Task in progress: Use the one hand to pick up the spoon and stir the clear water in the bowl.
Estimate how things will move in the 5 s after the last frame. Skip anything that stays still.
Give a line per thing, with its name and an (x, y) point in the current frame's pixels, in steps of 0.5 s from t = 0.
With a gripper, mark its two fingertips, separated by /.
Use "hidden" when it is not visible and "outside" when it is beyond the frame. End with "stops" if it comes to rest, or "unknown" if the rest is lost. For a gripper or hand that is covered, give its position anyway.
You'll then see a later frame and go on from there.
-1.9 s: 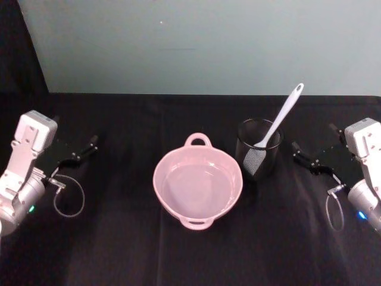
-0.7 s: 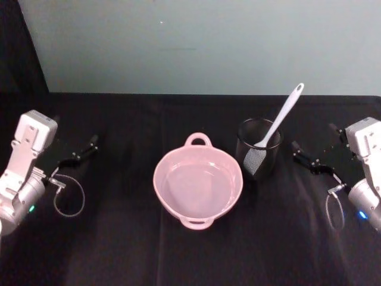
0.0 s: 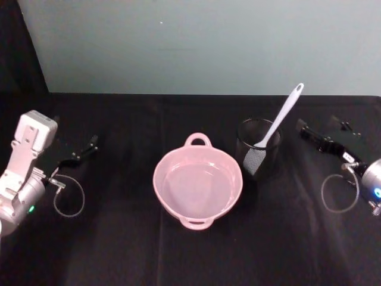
white silicone spoon: (272, 130) (272, 130) (272, 130) (272, 130) (272, 130) (273, 130) (278, 107) (280, 82) (249, 91) (220, 128) (211, 152)
robot's right gripper: (298, 124)/(328, 120) (285, 115)/(310, 121) (274, 102)/(299, 108) (273, 101)/(297, 107) (278, 102)/(292, 105) (285, 104)/(288, 105) (289, 86)/(292, 86) (293, 50)/(297, 48) (256, 55)/(260, 52) (212, 112)/(215, 108) (211, 132)/(214, 128)

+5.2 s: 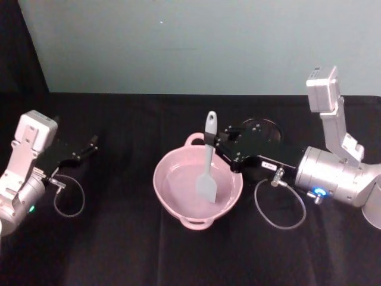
white silicone spoon: (208, 158) (188, 170) (174, 153) (195, 134) (214, 147) (201, 145) (187, 143) (180, 145) (183, 154) (186, 163) (191, 163)
robot's right gripper: (205, 138)/(208, 134) (185, 149)/(187, 145) (171, 132)/(174, 128) (193, 114)/(196, 111) (211, 128)/(215, 125) (194, 145)/(197, 142) (172, 135)/(175, 132) (189, 112)/(193, 109) (211, 123)/(215, 120) (203, 144)/(206, 140) (173, 143)/(177, 139)

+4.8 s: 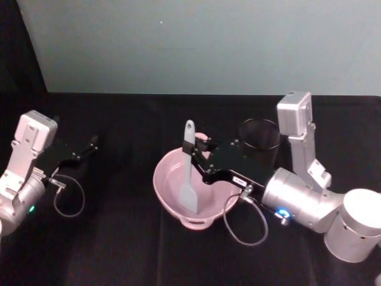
white silicone spoon: (188, 168) (195, 156) (201, 144) (204, 147) (182, 167) (178, 148) (198, 152) (209, 159) (188, 171) (177, 158) (192, 141)
robot's right gripper: (184, 146)/(187, 143) (169, 130)/(173, 127) (189, 114)/(193, 111) (201, 126)/(204, 123) (176, 146)/(180, 142) (173, 128)/(177, 125) (203, 116)/(207, 113) (207, 138)/(211, 135) (181, 153)/(185, 150) (168, 138)/(171, 135) (186, 119)/(190, 116)

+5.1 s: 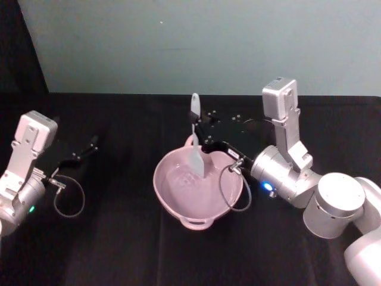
white silicone spoon: (196, 137) (215, 139) (205, 140) (194, 140) (184, 140) (195, 145) (205, 150) (194, 159) (186, 150) (199, 137) (211, 131)
robot's right gripper: (192, 116)/(196, 113) (211, 119)/(215, 116) (198, 135)/(202, 132) (177, 133)/(181, 130) (180, 118)/(184, 115) (201, 106)/(205, 103) (212, 121)/(216, 118) (193, 140)/(196, 136) (180, 129)/(183, 126) (196, 114)/(200, 111) (212, 112)/(217, 109)

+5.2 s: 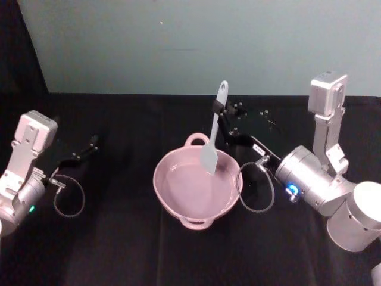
white silicone spoon: (214, 129) (229, 112) (251, 98) (275, 83) (285, 88) (278, 107) (275, 121) (273, 126) (272, 128) (270, 129) (270, 131)
robot's right gripper: (215, 105)/(219, 103) (234, 84)/(238, 83) (257, 67)/(261, 67) (290, 53)/(294, 53) (299, 60)/(303, 61) (292, 80)/(296, 81) (289, 94)/(293, 95) (286, 99)/(290, 100) (285, 102)/(288, 103) (282, 105)/(286, 106) (281, 104)/(287, 106)

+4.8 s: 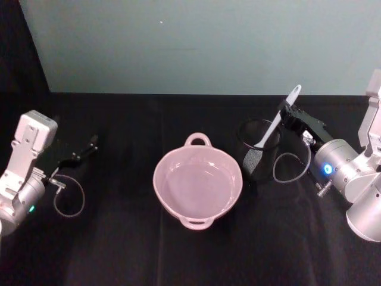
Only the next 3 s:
robot's right gripper: (282, 105)/(286, 106) (276, 102)/(291, 106) (270, 100)/(298, 108) (281, 101)/(312, 107) (309, 112)/(343, 112) (337, 130)/(375, 127) (336, 130)/(374, 128)

